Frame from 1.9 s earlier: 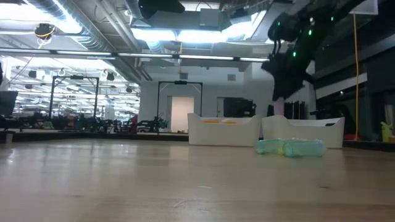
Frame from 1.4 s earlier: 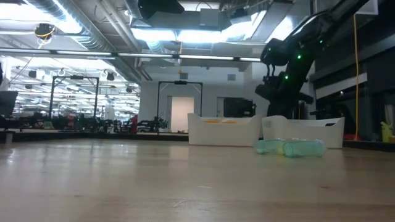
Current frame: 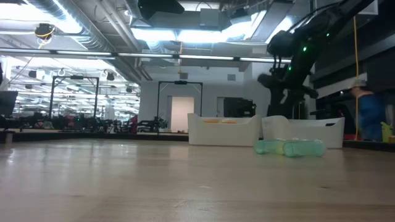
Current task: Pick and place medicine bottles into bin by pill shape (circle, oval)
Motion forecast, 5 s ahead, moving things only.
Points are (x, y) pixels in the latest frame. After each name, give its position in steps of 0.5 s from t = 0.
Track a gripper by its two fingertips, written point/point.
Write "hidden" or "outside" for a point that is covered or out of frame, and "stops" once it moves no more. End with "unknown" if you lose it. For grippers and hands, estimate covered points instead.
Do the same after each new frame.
yellow medicine bottle: (289, 145) (289, 145) (289, 145) (289, 145) (288, 145) (288, 131) (289, 113) (307, 93) (303, 111) hidden hidden
robot's right gripper: (270, 112)/(280, 115) (259, 71)/(264, 80) (277, 87)/(277, 95) (281, 120)/(281, 123) (288, 146)/(287, 145) (287, 153)/(287, 152) (293, 122)/(297, 123) (307, 98)/(314, 99) (304, 115)/(312, 115) (299, 129)/(307, 128) (295, 129)/(307, 128)

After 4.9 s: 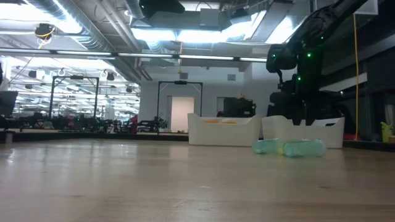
green medicine bottle: (270, 147) (270, 147) (270, 147) (270, 147) (270, 147) (271, 145) (273, 131) (281, 99) (291, 108) (295, 123) hidden
yellow medicine bottle: (297, 147) (297, 147) (297, 147) (297, 147) (297, 147) (299, 147) (304, 147) stops
robot's right gripper: (296, 129)/(307, 128) (288, 110)/(298, 111) (261, 70)/(264, 80) (253, 81)/(253, 91) (260, 116)/(256, 120) (267, 153)/(261, 150) (263, 144)/(263, 144) (280, 95)/(284, 94) (280, 113)/(285, 113) (289, 129)/(294, 128) (286, 129)/(294, 128)

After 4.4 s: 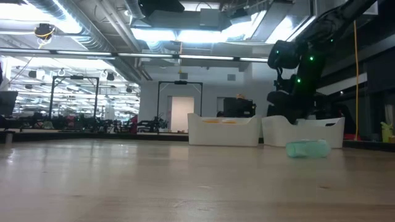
yellow medicine bottle: (305, 147) (305, 147) (305, 147) (305, 147) (305, 147) (305, 147) (305, 147) (302, 147) (301, 123) (300, 99) (302, 117)
robot's right gripper: (288, 127)/(293, 127) (287, 129)/(294, 128) (280, 120)/(289, 120) (262, 78)/(269, 84) (276, 66)/(274, 76) (299, 116)/(293, 117) (304, 142)/(294, 139) (303, 157)/(295, 154) (300, 130)/(301, 129) (296, 103)/(301, 103) (297, 122)/(302, 121)

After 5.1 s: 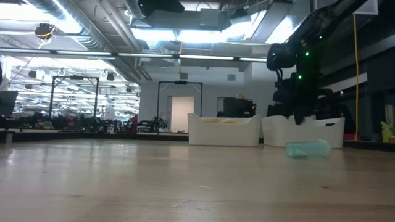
light blue medicine bottle: (308, 149) (308, 149) (308, 149) (308, 149) (308, 149) (308, 149) (308, 149) (308, 149) (307, 149) (305, 145) (302, 126)
robot's right gripper: (298, 125)/(302, 124) (296, 129)/(300, 128) (294, 129)/(301, 128) (288, 106)/(296, 105) (269, 54)/(273, 62) (275, 40)/(274, 52) (289, 65)/(285, 76) (313, 113)/(304, 120) (316, 143)/(306, 143) (313, 160)/(308, 158) (305, 121)/(307, 120)

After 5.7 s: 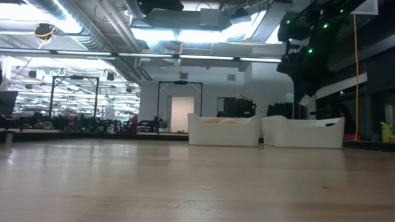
light blue medicine bottle: (297, 99) (293, 117) (292, 125) hidden hidden hidden hidden hidden hidden hidden hidden
robot's left gripper: (182, 9)/outside (182, 9)/outside (182, 9)/outside (182, 9)/outside (182, 9)/outside (185, 22)/(186, 6) (187, 21)/(187, 6) (191, 15)/outside (167, 2)/outside (144, 12)/outside outside
robot's right gripper: (297, 104)/(302, 104) (293, 124)/(298, 123) (289, 129)/(294, 128) (287, 130)/(295, 128) (281, 123)/(290, 122) (277, 105)/(287, 106) (243, 74)/(250, 80) (238, 48)/(241, 58) (246, 19)/(246, 31) (261, 0)/(259, 16) outside

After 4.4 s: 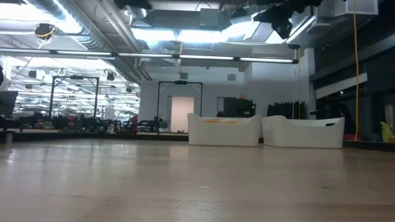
robot's left gripper: (154, 8)/outside outside outside outside (101, 15)/outside (105, 28)/(94, 12) (107, 43)/(97, 29) stops
robot's right gripper: (255, 6)/(253, 21) outside outside outside/(313, 4) outside/(313, 15) outside/(318, 13) (329, 12)/(320, 27) (320, 39)/(311, 50) (328, 46)/(316, 55) (328, 58)/(316, 66) (329, 65)/(317, 72)

